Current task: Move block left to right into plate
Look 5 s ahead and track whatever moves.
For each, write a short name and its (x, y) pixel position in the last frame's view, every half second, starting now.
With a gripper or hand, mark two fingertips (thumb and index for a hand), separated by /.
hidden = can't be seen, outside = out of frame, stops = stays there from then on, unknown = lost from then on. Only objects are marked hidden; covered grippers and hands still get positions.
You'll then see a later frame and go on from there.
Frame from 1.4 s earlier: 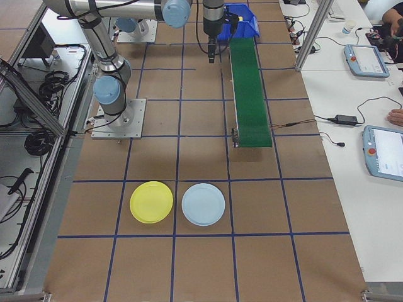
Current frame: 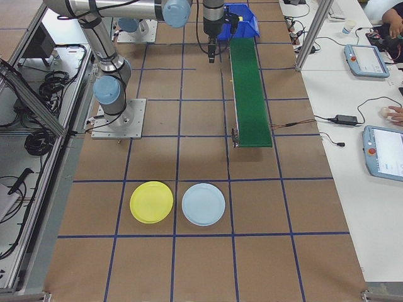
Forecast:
purple block: hidden hidden hidden hidden hidden (231, 7) (235, 20) (238, 31) (239, 38) (240, 44) (241, 48)
robot's left gripper: outside outside/(230, 8) (226, 12)/(228, 20) (223, 24)/(224, 26) (225, 21)/(226, 22) (231, 7)/(231, 8) (235, 16)/(235, 18) (240, 33)/(240, 39) (240, 33)/(240, 42) (242, 17)/(243, 25) (240, 9)/(243, 16)

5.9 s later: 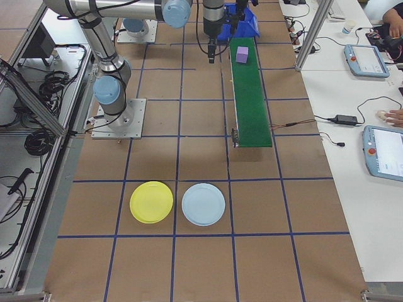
purple block: (242, 54) (242, 58) (243, 62) (243, 66) (244, 70) (245, 74) (245, 78) (246, 83) (247, 87) (248, 92) (248, 98)
yellow block: hidden hidden hidden (237, 16) (241, 31) (242, 38) (241, 43) hidden hidden hidden hidden
hand on the right: (390, 111)/(385, 115) (391, 111)/(385, 115) (392, 111)/(385, 115) (394, 111)/(388, 115) (399, 112)/(395, 116) (397, 112)/(393, 116) (393, 112)/(388, 117) stops
robot's left gripper: (239, 25)/(240, 28) (239, 21)/(240, 23) (237, 10)/(237, 12) (239, 13)/(239, 15) (243, 30)/(243, 33) (243, 36)/(244, 44) (241, 25)/(242, 33) outside/(226, 1) outside outside outside
robot's right gripper: (214, 50)/(212, 63) (214, 50)/(212, 63) (214, 50)/(212, 63) (214, 50)/(212, 63) (214, 50)/(212, 63) (214, 50)/(212, 63) (214, 51)/(212, 64) (216, 60)/(214, 73) (228, 71)/(227, 84) (244, 85)/(243, 100) (250, 101)/(250, 119)

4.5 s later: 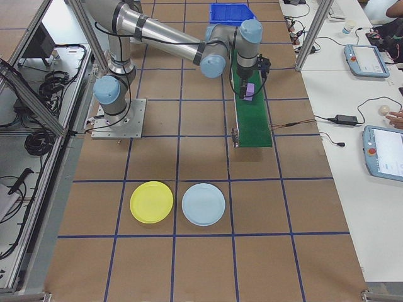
purple block: (248, 92) (248, 97) (248, 103) (249, 108) (250, 114) (251, 119) (252, 122) (246, 139) (239, 157) (232, 176) (218, 188)
yellow block: hidden hidden (244, 63) (245, 66) (245, 70) (246, 73) (247, 78) (247, 83) (248, 87) (249, 92) (249, 97)
robot's right gripper: (243, 84)/(242, 99) (249, 101)/(250, 119) (251, 104)/(250, 122) (253, 101)/(250, 119) (251, 102)/(248, 120) (251, 103)/(249, 121) (252, 108)/(250, 123) (250, 119)/(249, 125) (246, 138)/(247, 144) (225, 174)/(226, 181) (198, 190)/(199, 201)

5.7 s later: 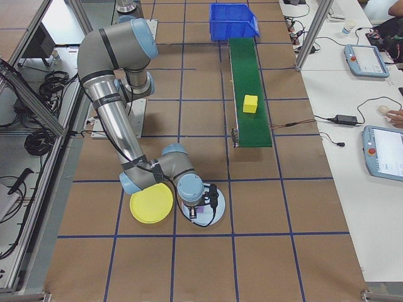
yellow block: (250, 104) (251, 109) (251, 114) (252, 120) (253, 125) (253, 130) (248, 132) (244, 134) (223, 146) (182, 169) (167, 181)
robot's right gripper: (193, 194)/(194, 215) (197, 193)/(198, 214) (218, 166)/(221, 185) (242, 126)/(242, 145) (253, 115)/(253, 133) (258, 118)/(257, 136) (256, 122)/(255, 138) (251, 132)/(251, 139) (224, 140)/(225, 149) (179, 166)/(179, 176) (150, 190)/(150, 200)

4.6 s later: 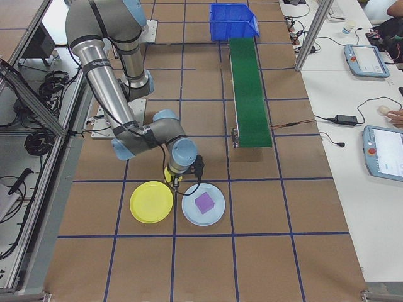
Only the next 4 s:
yellow block: (173, 174) (165, 183) (157, 191) (150, 200) stops
robot's right gripper: (171, 173)/(171, 183) (148, 191)/(148, 204) (150, 189)/(152, 209) (151, 189)/(153, 209) (159, 178)/(160, 200) (176, 144)/(177, 167) (196, 90)/(197, 110) (206, 48)/(210, 64) (214, 30)/(215, 44)

